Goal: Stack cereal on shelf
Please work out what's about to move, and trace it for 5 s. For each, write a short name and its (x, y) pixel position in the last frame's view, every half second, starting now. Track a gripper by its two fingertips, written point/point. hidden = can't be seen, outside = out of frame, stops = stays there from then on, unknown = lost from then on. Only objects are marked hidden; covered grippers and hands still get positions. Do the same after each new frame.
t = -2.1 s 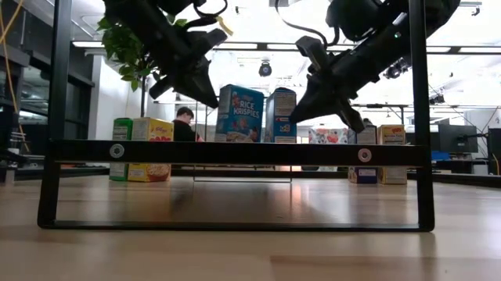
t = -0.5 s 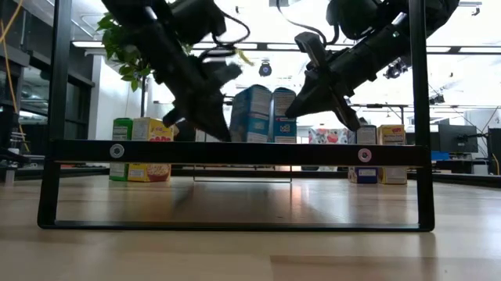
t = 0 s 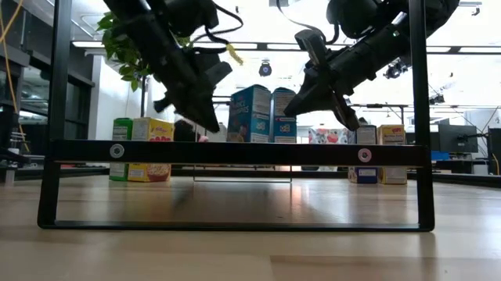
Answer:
robot's left gripper: (217, 129)/(217, 129) (233, 123)/(233, 123) (237, 119)/(237, 119) (232, 116)/(232, 116) (215, 36)/(215, 36) outside outside stops
robot's right gripper: (284, 113)/(284, 113) (284, 112)/(284, 112) (283, 111)/(283, 111) (282, 110)/(282, 110) (290, 33)/(290, 33) (318, 42)/(322, 54) (362, 103)/(390, 118) (368, 115)/(400, 117) (373, 126)/(407, 124) (371, 131)/(406, 130) (376, 137)/(407, 135)

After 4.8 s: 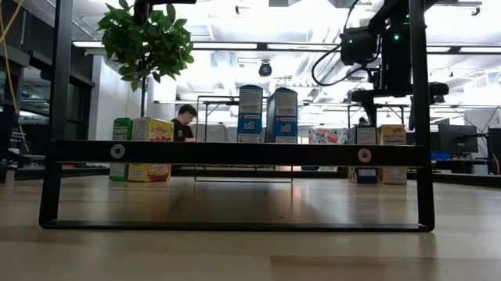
yellow Corn Pops box: (392, 155) (393, 155) (389, 104) (384, 54) (355, 73) (326, 93) (302, 108) (297, 109) (293, 110) stops
robot's right gripper: (373, 132)/(408, 130) (378, 142)/(402, 140) (392, 127)/(405, 124) (379, 38)/(389, 46) (346, 26)/(360, 42) (299, 80)/(315, 84) (294, 96)/(311, 99) (287, 96)/(306, 99) (276, 94)/(308, 101) (275, 60)/(303, 69) (363, 66)/(370, 67)

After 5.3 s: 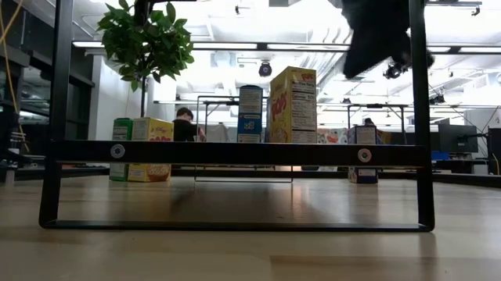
robot's left gripper: outside outside outside outside outside outside outside (158, 89)/(174, 78) (149, 119)/(167, 113) (151, 121)/(168, 117) (151, 125)/(167, 123)
robot's right gripper: (340, 77)/(342, 79) (319, 112)/(319, 112) (312, 114)/(313, 114) (355, 117)/(355, 117) (355, 38)/(355, 38) (327, 13)/(332, 28) outside/(326, 22) stops

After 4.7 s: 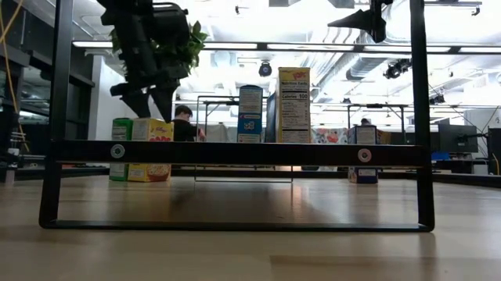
yellow Corn Pops box: (151, 150) (152, 150) (157, 133) (151, 88) (139, 30) hidden hidden (217, 31) (221, 80) (228, 101) (232, 105)
robot's left gripper: (151, 125)/(168, 122) (154, 125)/(164, 123) (157, 108)/(162, 106) (147, 69)/(151, 62) (134, 17)/(136, 5) outside outside (209, 5)/outside (216, 55)/(214, 51) (223, 66)/(221, 60) (220, 60)/(215, 45)

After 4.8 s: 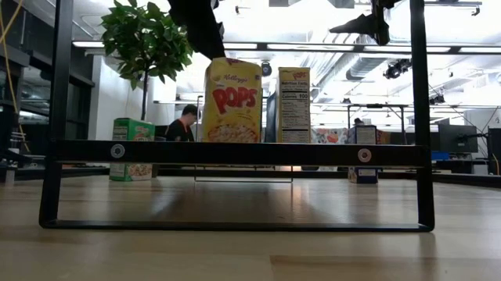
robot's left gripper: (224, 65)/(220, 52) (213, 32)/(208, 17) (198, 78)/(198, 78) (211, 103)/(211, 103) (203, 97)/(203, 97) (206, 85)/(206, 85) (202, 94)/(202, 94) (209, 124)/(209, 124) (220, 124)/(220, 124) stops

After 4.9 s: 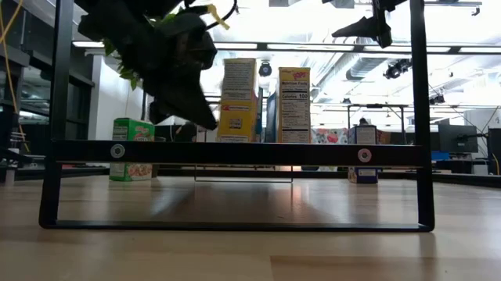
robot's left gripper: (216, 126)/(216, 126) (227, 127)/(227, 127) (206, 88)/(206, 88) (184, 14)/(184, 14) (174, 18)/(174, 18) stops
robot's right gripper: (323, 3)/(331, 35) (323, 3)/(331, 35) (323, 3)/(331, 34) (322, 3)/(331, 34) (322, 3)/(331, 34) (326, 45)/(346, 65) (348, 92)/(373, 89) (389, 28)/(410, 46) outside outside outside

